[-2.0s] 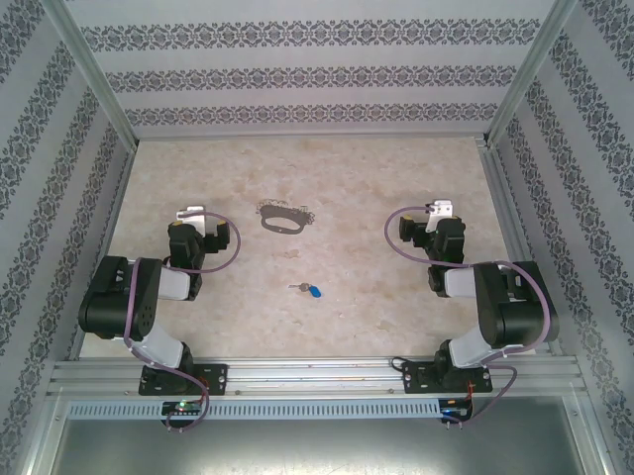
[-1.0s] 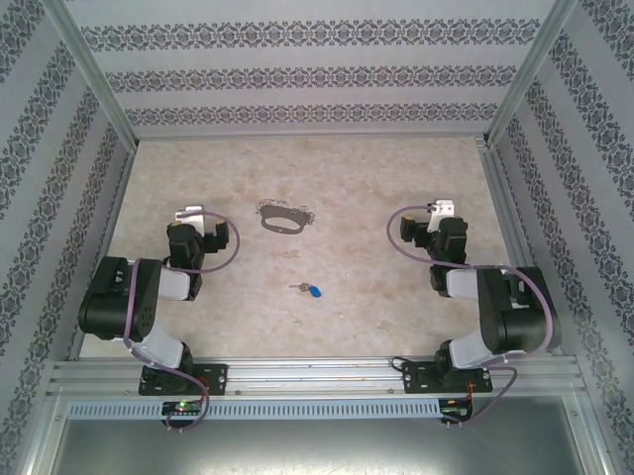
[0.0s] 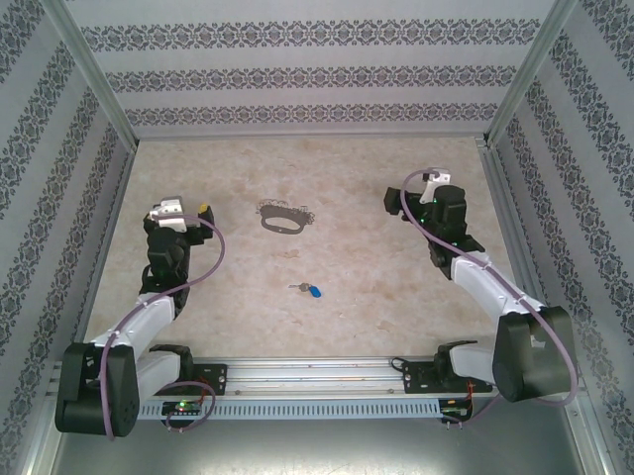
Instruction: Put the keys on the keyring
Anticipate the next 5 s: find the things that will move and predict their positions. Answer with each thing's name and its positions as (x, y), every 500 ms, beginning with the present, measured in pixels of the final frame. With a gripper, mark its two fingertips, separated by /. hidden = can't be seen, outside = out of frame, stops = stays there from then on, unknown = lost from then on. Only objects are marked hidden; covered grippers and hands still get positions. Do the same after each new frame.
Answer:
robot's left gripper: (163, 210)/(201, 205) (171, 198)/(209, 194) (216, 194)/(252, 202) (241, 197)/(274, 210) (249, 189)/(283, 197) (257, 191)/(289, 197) (249, 196)/(280, 199) stops
robot's right gripper: (392, 189)/(422, 193) (360, 193)/(387, 190) (344, 197)/(369, 192) (340, 200)/(363, 196) (327, 213)/(345, 211) (315, 219)/(329, 217) (301, 222)/(310, 219) (302, 223)/(310, 220) (303, 223)/(312, 219) (303, 219)/(311, 216) (306, 216)/(313, 213)

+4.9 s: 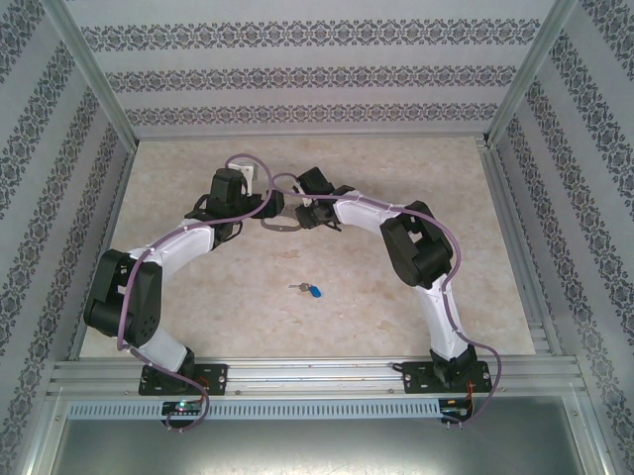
metal keyring holder plate: (283, 215) (290, 218) (297, 221) (301, 223) stops
robot's left gripper: (247, 195)/(278, 196) (248, 195)/(279, 196) (253, 206)/(282, 205) (261, 222)/(289, 223) stops
robot's right gripper: (305, 218)/(313, 214) (308, 212)/(309, 212) (320, 227)/(321, 227) (336, 232)/(345, 232) (318, 242)/(328, 239) (315, 238)/(323, 235) (315, 238)/(322, 236) (318, 236)/(322, 235) (317, 239)/(322, 237) stops

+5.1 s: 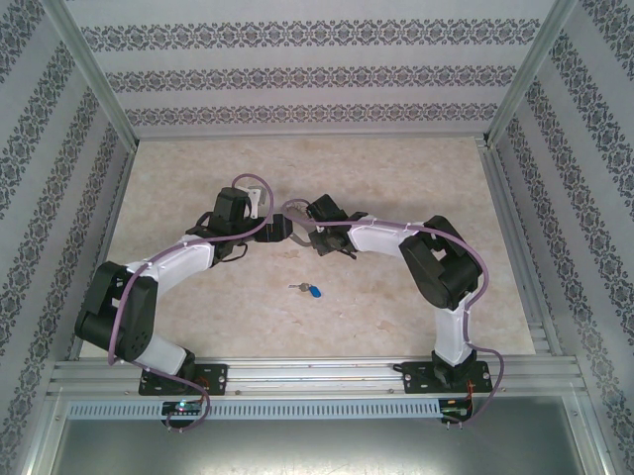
metal keyring holder plate: (302, 224) (302, 224) (303, 218) (309, 201) (312, 197) (310, 204) (305, 215) (300, 225) (294, 236) stops
robot's left gripper: (261, 223)/(290, 224) (262, 222)/(290, 223) (263, 220)/(292, 221) (272, 185)/(297, 189) (281, 168)/(302, 173) (283, 174)/(303, 177) (281, 179)/(302, 182) (279, 183)/(301, 185) stops
robot's right gripper: (321, 241)/(326, 239) (322, 240)/(326, 238) (327, 233)/(327, 233) (327, 180)/(327, 180) (323, 172)/(323, 172) (328, 181)/(329, 180) (310, 207)/(310, 207) (322, 236)/(322, 236) (319, 239)/(327, 239) stops

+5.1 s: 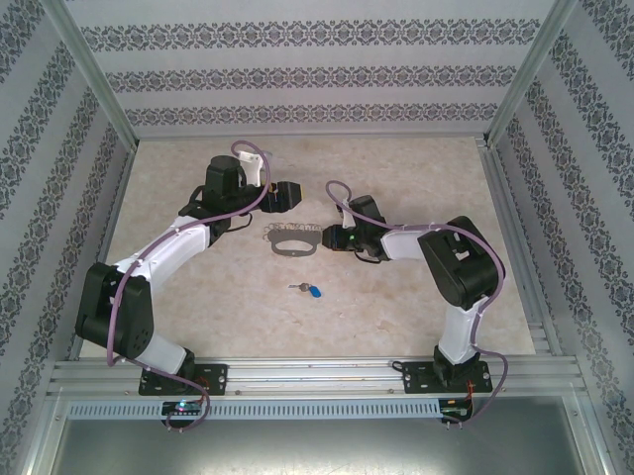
metal keyring holder plate: (293, 238) (293, 238) (293, 238) (299, 223) (305, 201) (302, 204) (300, 211) (301, 218) (308, 224) (319, 226) (320, 217)
robot's left gripper: (277, 186)/(301, 190) (274, 187)/(299, 191) (267, 182)/(293, 185) (254, 164)/(277, 164) (268, 160)/(287, 164) (298, 170)/(310, 174) (311, 180)/(319, 183) (315, 183)/(319, 186) (315, 188)/(318, 190) (315, 192)/(317, 195) (312, 195)/(312, 195)
robot's right gripper: (324, 238)/(329, 239) (322, 238)/(326, 238) (323, 239)/(324, 239) (325, 209)/(326, 209) (327, 182)/(327, 182) (323, 183)/(324, 182) (319, 187)/(319, 187) (318, 190)/(318, 190) (318, 193)/(318, 193) (318, 192)/(318, 192) (330, 183)/(335, 178)

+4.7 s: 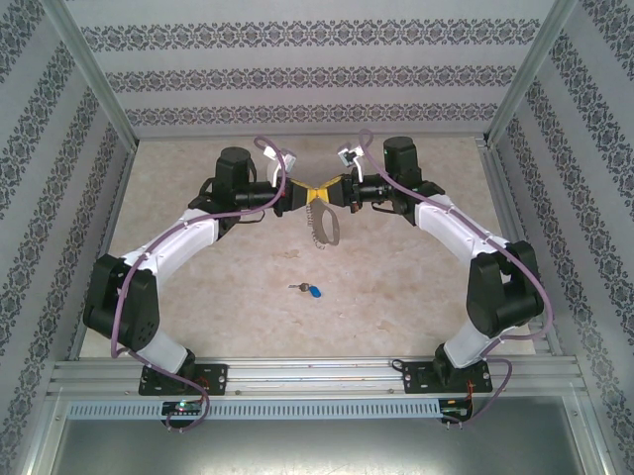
metal keyring holder plate: (323, 223) (318, 213) (314, 215) (312, 218) (313, 219) (312, 221) (314, 213) (318, 194) (316, 195) stops
robot's left gripper: (315, 194)/(315, 194) (310, 191)/(310, 191) (308, 189)/(309, 189) (309, 194)/(309, 194) (310, 196)/(310, 196) (308, 193)/(311, 197) (290, 170)/(304, 179) (298, 172)/(310, 180) (306, 173)/(315, 180) (307, 168)/(316, 175) (312, 171)/(317, 175)
robot's right gripper: (319, 192)/(319, 192) (334, 182)/(340, 176) (320, 192)/(326, 187) (315, 192)/(320, 187) (313, 194)/(315, 191) (313, 194)/(314, 194) (322, 186)/(322, 186) (325, 169)/(325, 169) stops

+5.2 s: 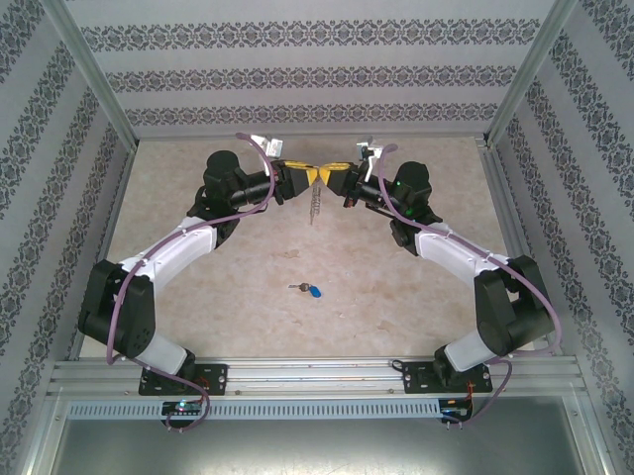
metal keyring holder plate: (315, 199) (316, 199) (317, 201) (317, 207) (315, 204) (320, 203) (318, 208) (320, 214) stops
robot's left gripper: (313, 169)/(316, 172) (314, 171)/(317, 173) (315, 172)/(315, 172) (316, 181)/(316, 181) (313, 178)/(313, 178) (317, 176)/(317, 177) (318, 183)/(318, 183) (319, 188)/(319, 188) (320, 189)/(320, 189) (321, 189)/(321, 189) (320, 181)/(321, 190)
robot's right gripper: (321, 170)/(321, 169) (320, 171)/(321, 170) (321, 170)/(322, 169) (354, 174)/(363, 172) (357, 183)/(379, 187) (360, 177)/(376, 178) (348, 179)/(355, 175) (330, 189)/(333, 183) (326, 188)/(328, 183) (325, 188)/(325, 188) (329, 185)/(330, 184)

